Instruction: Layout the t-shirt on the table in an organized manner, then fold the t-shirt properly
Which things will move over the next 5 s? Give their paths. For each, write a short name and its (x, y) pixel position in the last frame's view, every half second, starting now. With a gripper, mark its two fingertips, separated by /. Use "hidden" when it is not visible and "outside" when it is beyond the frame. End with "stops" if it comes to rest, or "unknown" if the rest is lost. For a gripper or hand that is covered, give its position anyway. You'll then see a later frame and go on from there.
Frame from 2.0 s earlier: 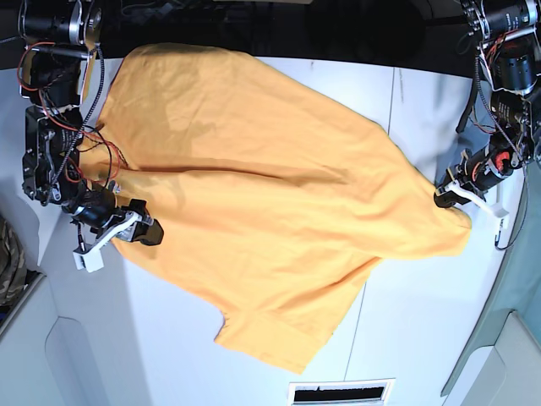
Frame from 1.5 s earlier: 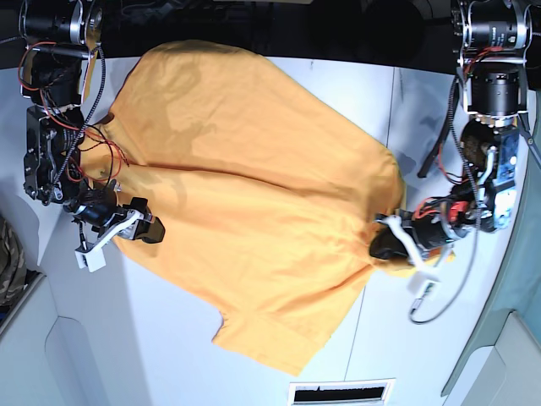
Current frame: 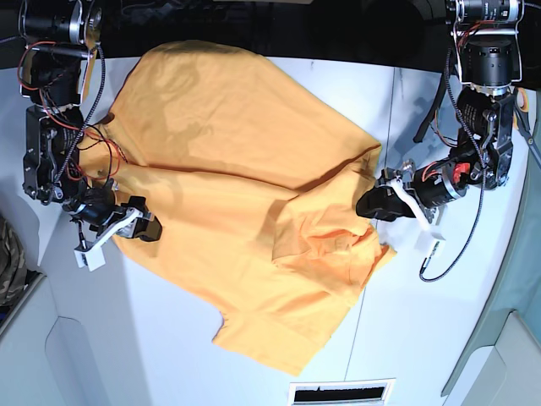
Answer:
yellow t-shirt: (241, 193) (242, 193) (244, 194) (254, 195) (256, 195) (255, 195) (255, 195) (256, 195) (261, 195) (269, 193) (284, 186)
robot's left gripper: (380, 224)/(361, 220) (381, 229)/(362, 225) (357, 218)/(356, 217) (400, 245)/(399, 245) (402, 229)/(395, 228) (405, 233)/(390, 231) (402, 240)/(396, 239) (406, 248)/(399, 248) (441, 259)/(440, 259) (499, 207)/(498, 207) (490, 122)/(488, 124)
robot's right gripper: (151, 250)/(136, 247) (152, 238)/(138, 236) (152, 238)/(138, 235) (154, 236)/(140, 234) (172, 238)/(158, 235) (172, 236)/(158, 234) (173, 222)/(158, 219) (171, 222)/(156, 219) (165, 218)/(150, 217) (163, 213)/(148, 211) (163, 213)/(148, 211)

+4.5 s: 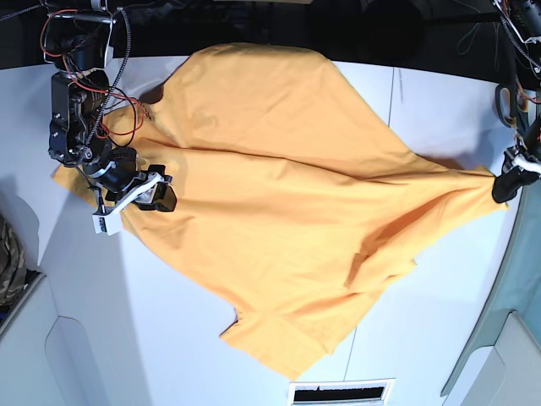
yellow t-shirt: (269, 193) (284, 186) (284, 186) (284, 186) (284, 186) (280, 186) (250, 182) (230, 180) (225, 180) (221, 181) (226, 182)
robot's left gripper: (499, 207)/(498, 207) (490, 122)/(488, 124) (502, 139)/(494, 145) (470, 195)/(458, 198) (456, 192)/(440, 192) (452, 177)/(438, 178) (464, 192)/(449, 194) (448, 202)/(433, 202) (418, 169)/(403, 167) (409, 207)/(408, 207) (421, 257)/(420, 257)
robot's right gripper: (163, 213)/(148, 211) (163, 213)/(148, 211) (162, 220)/(147, 218) (143, 287)/(143, 287) (173, 275)/(152, 277) (160, 258)/(158, 259) (98, 248)/(97, 248) (80, 251)/(74, 249) (146, 293)/(145, 293) (131, 262)/(131, 263) (134, 219)/(134, 219)

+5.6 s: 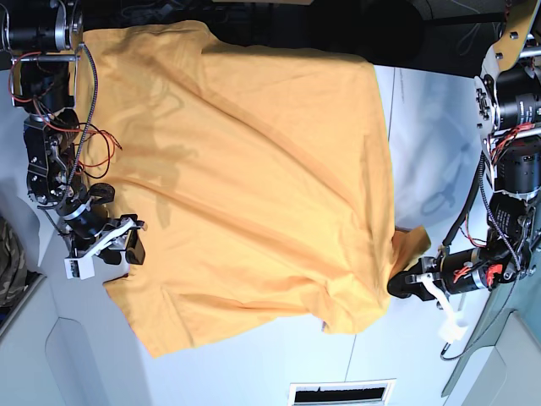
yellow t-shirt: (232, 183) (233, 183) (234, 183) (234, 183) (234, 183) (241, 183) (245, 184) (246, 183) (266, 191) (271, 190) (273, 191)
robot's left gripper: (394, 292)/(393, 292) (437, 247)/(423, 246) (465, 261)/(451, 262) (437, 261)/(436, 261) (423, 235)/(422, 235) (464, 248)/(464, 248) (412, 259)/(411, 259) (357, 167)/(357, 167) (390, 228)/(389, 228) (381, 262)/(380, 262) (372, 290)/(371, 290)
robot's right gripper: (137, 273)/(117, 273) (160, 280)/(140, 281) (160, 280)/(141, 281) (161, 277)/(141, 278) (161, 264)/(142, 265) (158, 248)/(139, 249) (157, 261)/(137, 261) (145, 262)/(145, 262) (132, 235)/(132, 235) (150, 195)/(149, 196) (152, 260)/(152, 260)

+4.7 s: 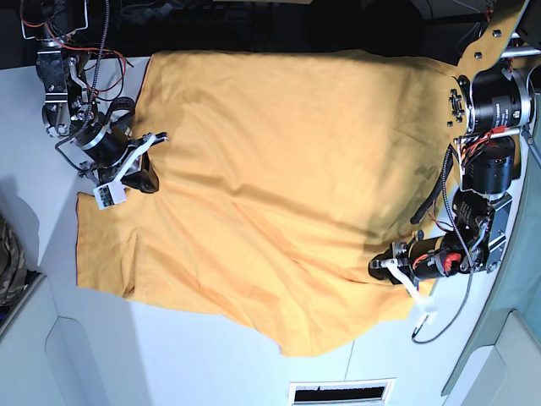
yellow t-shirt: (272, 189) (274, 192) (275, 194) (275, 205) (273, 209) (275, 206) (273, 205) (273, 205) (277, 210) (276, 200) (274, 201)
robot's left gripper: (374, 276)/(374, 277) (369, 246)/(369, 246) (390, 160)/(390, 160) (382, 239)/(381, 239) (343, 273)/(343, 273) (358, 289)/(357, 289) (365, 207)/(365, 207) (379, 210)/(378, 210) (404, 254)/(404, 254) (380, 272)/(379, 272) (399, 254)/(398, 253)
robot's right gripper: (151, 203)/(151, 203) (157, 277)/(157, 277) (131, 259)/(131, 259) (116, 229)/(116, 229) (128, 190)/(128, 190) (121, 266)/(120, 266) (149, 276)/(149, 276) (146, 246)/(146, 246) (126, 215)/(126, 215) (112, 217)/(112, 217) (154, 268)/(154, 268)

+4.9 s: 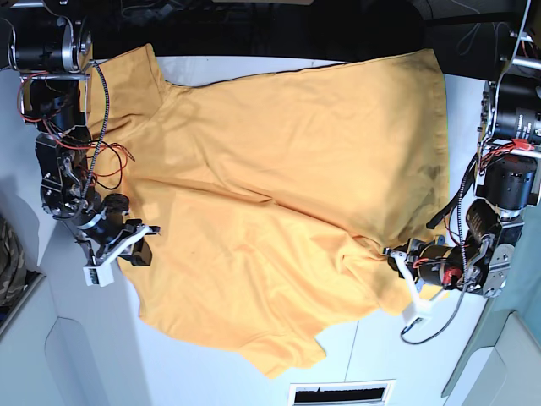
yellow t-shirt: (276, 200) (266, 203) (231, 203) (221, 203) stops
robot's left gripper: (392, 268)/(391, 267) (416, 223)/(415, 222) (378, 267)/(377, 267) (384, 285)/(379, 283) (404, 235)/(396, 230) (433, 187)/(421, 183) (427, 178)/(414, 173) (416, 174)/(403, 169) (416, 174)/(404, 169) (422, 164)/(409, 158) (424, 120)/(407, 112)
robot's right gripper: (142, 275)/(142, 275) (143, 255)/(143, 255) (92, 240)/(92, 240) (54, 259)/(54, 259) (29, 191)/(17, 182) (18, 129)/(5, 122) (19, 113)/(3, 107) (55, 98)/(38, 96) (83, 80)/(64, 81) (77, 90)/(58, 91) (49, 91)/(29, 92)

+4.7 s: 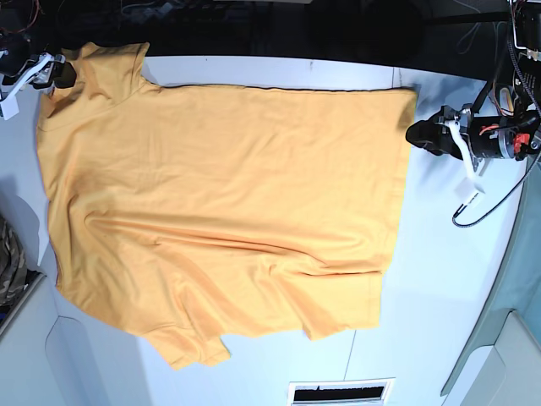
yellow t-shirt: (221, 203) (220, 203) (219, 204) (218, 203) (217, 202) (216, 203) (216, 209) (215, 209) (216, 209) (223, 230) (222, 234)
robot's left gripper: (427, 154)/(410, 147) (419, 110)/(403, 102) (384, 107)/(368, 101) (382, 107)/(369, 102) (374, 112)/(373, 112) (395, 129)/(394, 128) (419, 157)/(418, 156) (431, 165)/(430, 165) (438, 178)/(437, 178) (429, 211)/(427, 211) (410, 211)/(406, 210)
robot's right gripper: (64, 92)/(45, 92) (48, 88)/(27, 89) (48, 89)/(29, 89) (70, 88)/(51, 86) (62, 88)/(61, 88) (37, 74)/(36, 74) (30, 82)/(30, 82) (21, 98)/(20, 98) (30, 122)/(29, 123) (44, 183)/(43, 183) (68, 192)/(57, 190)

